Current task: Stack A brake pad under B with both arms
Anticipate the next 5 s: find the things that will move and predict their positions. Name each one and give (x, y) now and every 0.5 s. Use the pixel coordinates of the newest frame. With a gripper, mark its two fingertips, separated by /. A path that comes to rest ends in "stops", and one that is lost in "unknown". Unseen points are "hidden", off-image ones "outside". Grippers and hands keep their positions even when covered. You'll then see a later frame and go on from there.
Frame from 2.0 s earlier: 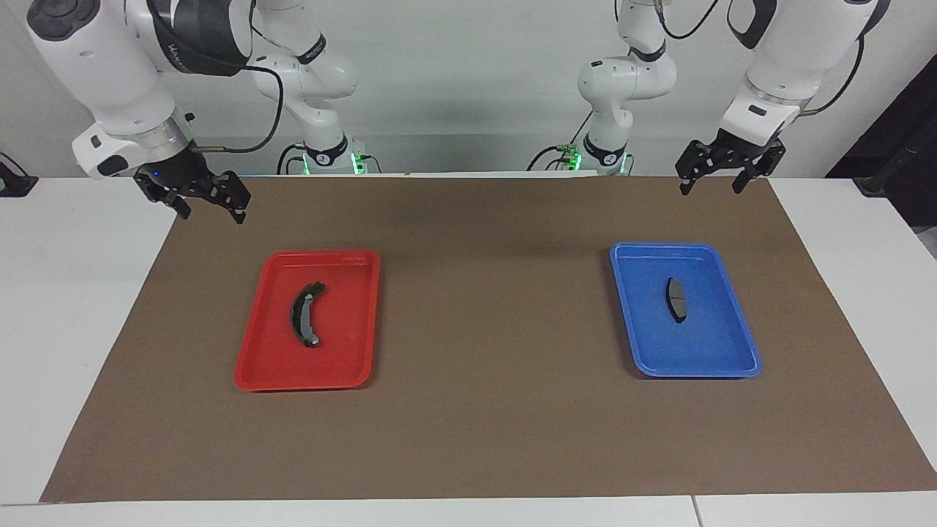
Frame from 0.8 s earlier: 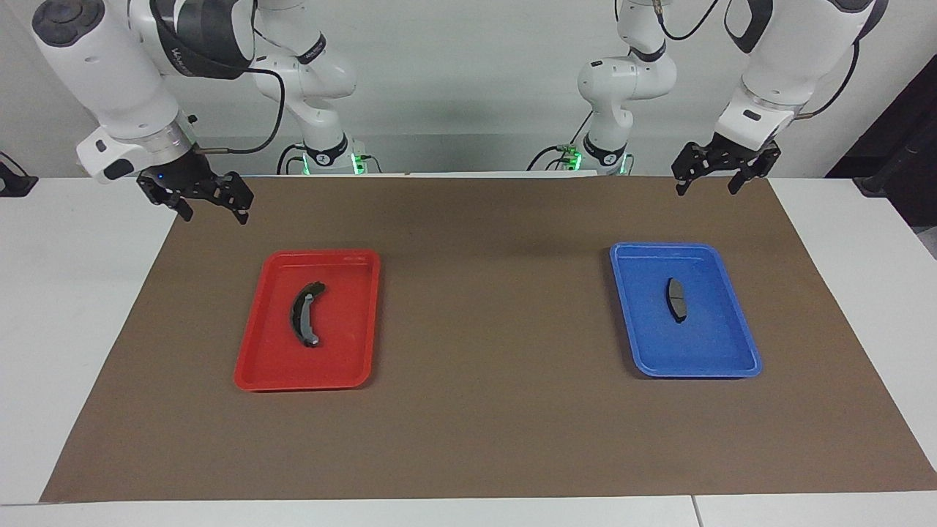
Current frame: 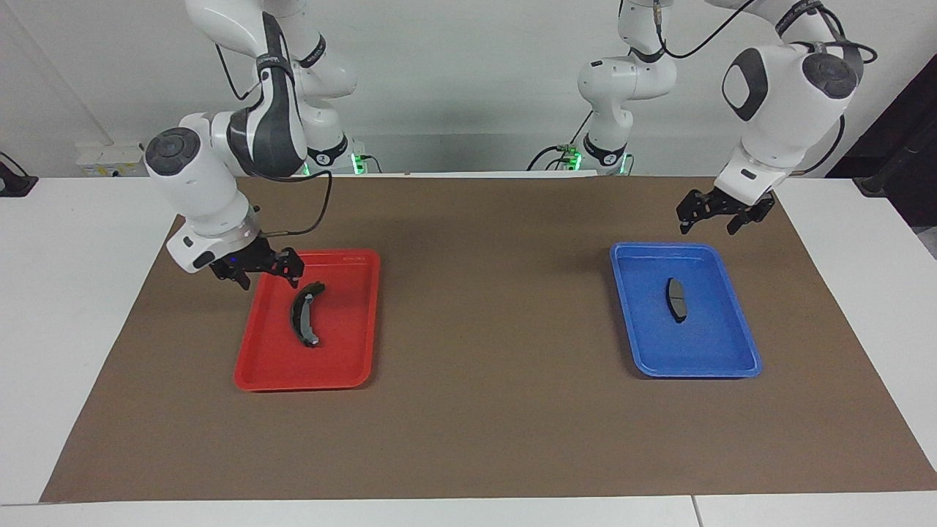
small dark brake pad: (676, 299) (676, 299) (676, 299) (676, 299) (679, 300) (682, 298) (680, 291) (581, 277) (515, 278) (477, 288) (469, 299)
robot's left gripper: (688, 227)/(732, 227) (666, 274)/(705, 274) (661, 294)/(698, 295) (662, 300)/(698, 301) (670, 303)/(688, 303) (673, 301)/(690, 301) (678, 290)/(697, 290) (565, 271)/(583, 270) (500, 271)/(518, 270) (464, 293)/(481, 291) (460, 305)/(477, 304)
robot's right gripper: (246, 283)/(291, 282) (275, 302)/(315, 300) (282, 313)/(317, 311) (285, 315)/(315, 313) (286, 315)/(315, 313) (289, 316)/(314, 313) (291, 315)/(312, 313) (291, 315)/(309, 313) (285, 315)/(304, 312) stops

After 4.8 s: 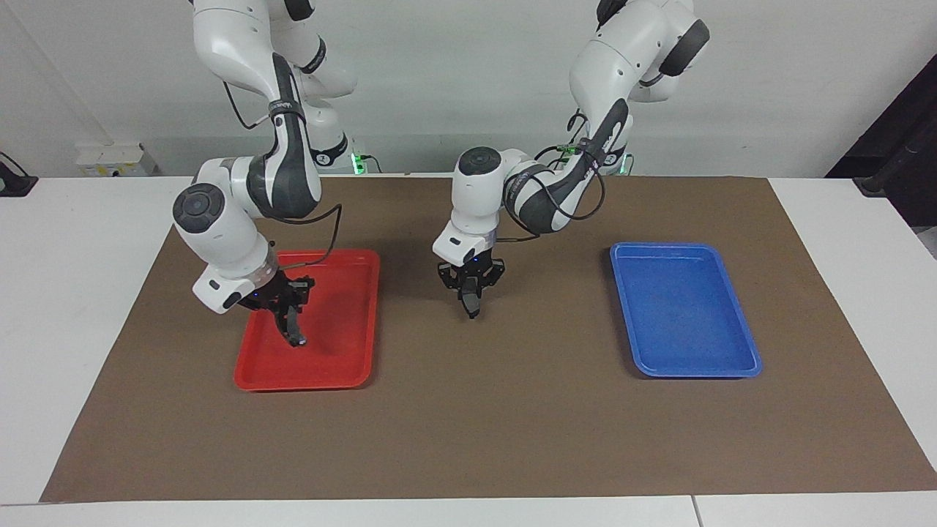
long curved brake shoe: (291, 313) (290, 313) (293, 312) (312, 308) (373, 298) (440, 291) (466, 292) stops
robot's left gripper: (460, 299)/(477, 298) (460, 307)/(476, 306) (454, 312)/(483, 309) (480, 308)/(520, 300) (588, 248)/(637, 243) (701, 200)/(750, 194) (692, 201)/(742, 196) stops
robot's right gripper: (279, 313)/(298, 310) (278, 313)/(298, 310) (278, 312)/(298, 309) (297, 308)/(317, 304) (360, 297)/(380, 294) (435, 289)/(454, 287) (449, 293)/(467, 291) stops

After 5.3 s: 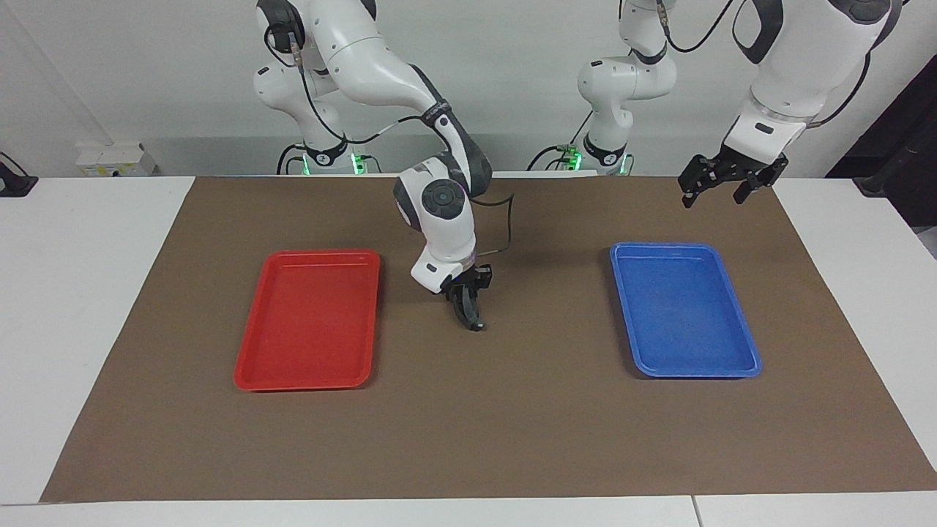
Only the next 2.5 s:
robot's right gripper: (448, 298)/(474, 295) (420, 293)/(462, 290) (319, 262)/(363, 268) (225, 211)/(274, 214) (200, 209)/(250, 213) (189, 208)/(239, 211)

